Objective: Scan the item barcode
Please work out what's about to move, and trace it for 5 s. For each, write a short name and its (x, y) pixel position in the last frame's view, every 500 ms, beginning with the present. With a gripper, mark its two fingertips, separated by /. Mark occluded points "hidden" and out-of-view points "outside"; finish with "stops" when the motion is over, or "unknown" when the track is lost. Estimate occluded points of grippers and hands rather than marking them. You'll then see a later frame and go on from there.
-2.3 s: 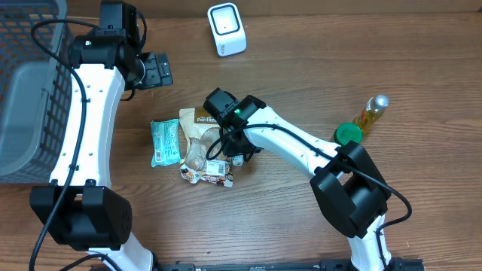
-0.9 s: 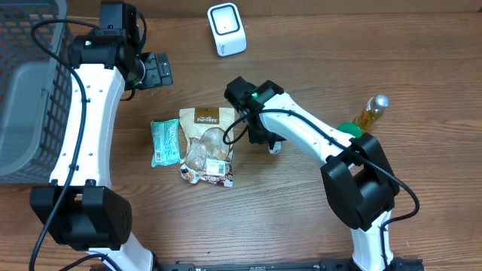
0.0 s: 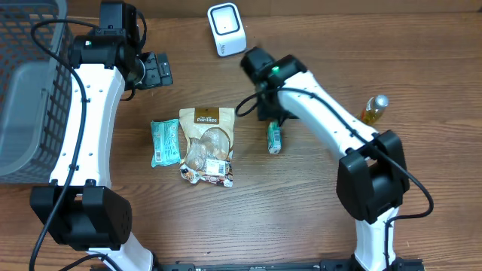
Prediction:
small teal tissue pack: (274, 138) (274, 138) (274, 138) (274, 138) (274, 138) (274, 138) (274, 138) (273, 138) (259, 141) stops
robot's right gripper: (273, 114)/(295, 114) (294, 134)/(315, 135) (277, 140)/(298, 141) (269, 141)/(289, 141) (251, 140)/(269, 141) (245, 115)/(258, 115) (283, 116)/(283, 116) (284, 135)/(284, 135) (272, 137)/(274, 138) (270, 138)/(278, 138) (267, 139)/(275, 139)

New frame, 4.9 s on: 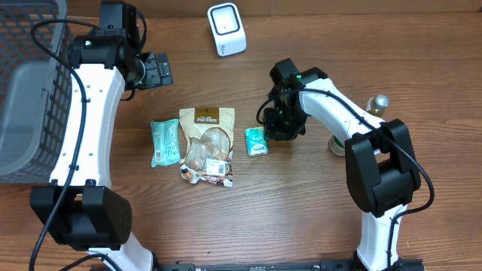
small teal tissue pack: (256, 142) (256, 142) (257, 143) (257, 144) (256, 143) (255, 143) (254, 141) (253, 140) (253, 134) (253, 129) (252, 127)
robot's right gripper: (267, 138)/(275, 139) (263, 139)/(271, 140) (263, 144)/(270, 145) (263, 144)/(270, 145) (262, 144)/(270, 144) (260, 143)/(271, 144) (259, 141)/(270, 142) (259, 141)/(269, 141) (263, 141)/(263, 141) (260, 127)/(260, 127) (259, 125)/(259, 125)

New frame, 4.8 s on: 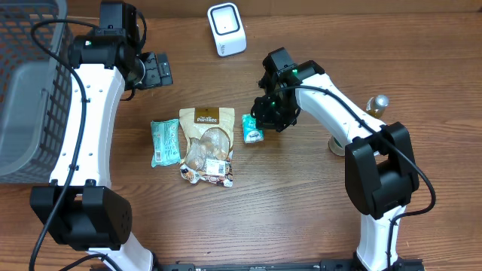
small teal tissue pack: (252, 128) (252, 126) (249, 92) hidden hidden hidden hidden hidden hidden hidden hidden
robot's right gripper: (260, 127)/(260, 127) (259, 125)/(259, 125) (258, 112)/(258, 112) (262, 27)/(262, 27) outside (235, 2)/(235, 2) (226, 11)/(226, 11) (227, 15)/(227, 15) (231, 16)/(231, 16) (233, 19)/(233, 19) (237, 12)/(237, 12)

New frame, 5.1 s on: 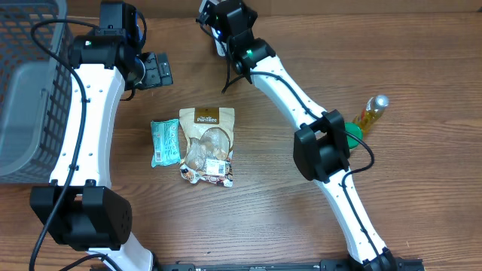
small teal tissue pack: hidden (266, 84) (271, 99) (280, 128) (285, 141) (288, 141) (305, 142) (317, 143) stops
robot's right gripper: (238, 10)/(238, 10) (262, 27)/(262, 27) (276, 101)/(276, 101) (283, 130)/(285, 129) (276, 126)/(279, 126) (274, 138)/(274, 138) (298, 140)/(300, 140) (299, 132)/(308, 133) (258, 116)/(276, 120) (241, 111)/(271, 117) (245, 112)/(277, 117)

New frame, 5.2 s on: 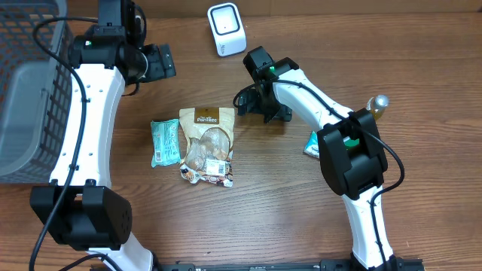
robot's left gripper: (142, 77)/(168, 69) (182, 108)/(183, 107) (207, 138)/(209, 137) (207, 153)/(208, 153) (195, 156)/(195, 156) (196, 159)/(196, 159) (195, 160)/(196, 160) (197, 159)/(198, 159) (198, 154)/(201, 153) stops
robot's right gripper: (246, 113)/(278, 118) (245, 111)/(276, 115) (237, 96)/(244, 96) (215, 109)/(218, 109) (209, 114)/(212, 113) (210, 117)/(213, 116) (212, 114)/(220, 113) (209, 114)/(222, 112) (227, 132)/(240, 130) (235, 144)/(250, 141) (231, 101)/(233, 101)

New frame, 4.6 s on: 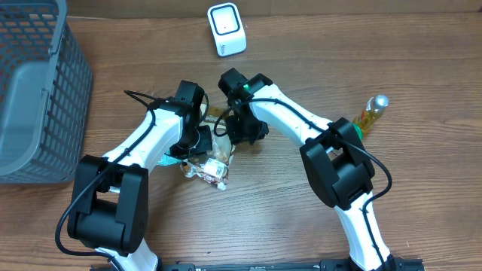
beige and brown snack pouch: (210, 147) (211, 145) (210, 145) (210, 145) (210, 145) (208, 145) (209, 145) (210, 146) (218, 150) (224, 153) (224, 153)
robot's left gripper: (197, 153)/(202, 152) (197, 153)/(202, 152) (197, 153)/(202, 152) (197, 152)/(203, 151) (196, 151)/(205, 150) (182, 142)/(195, 139) (184, 152)/(184, 152) (187, 172)/(187, 172) (188, 157)/(191, 157) (185, 143)/(197, 140) (186, 131)/(188, 131)
robot's right gripper: (235, 143)/(248, 141) (225, 94)/(226, 93) (210, 122)/(211, 121) (237, 144)/(237, 144) (247, 164)/(251, 163) (238, 134)/(241, 134) (205, 110)/(205, 110) (213, 126)/(214, 126) (240, 144)/(242, 144) (245, 153)/(258, 151) (248, 124)/(275, 124)

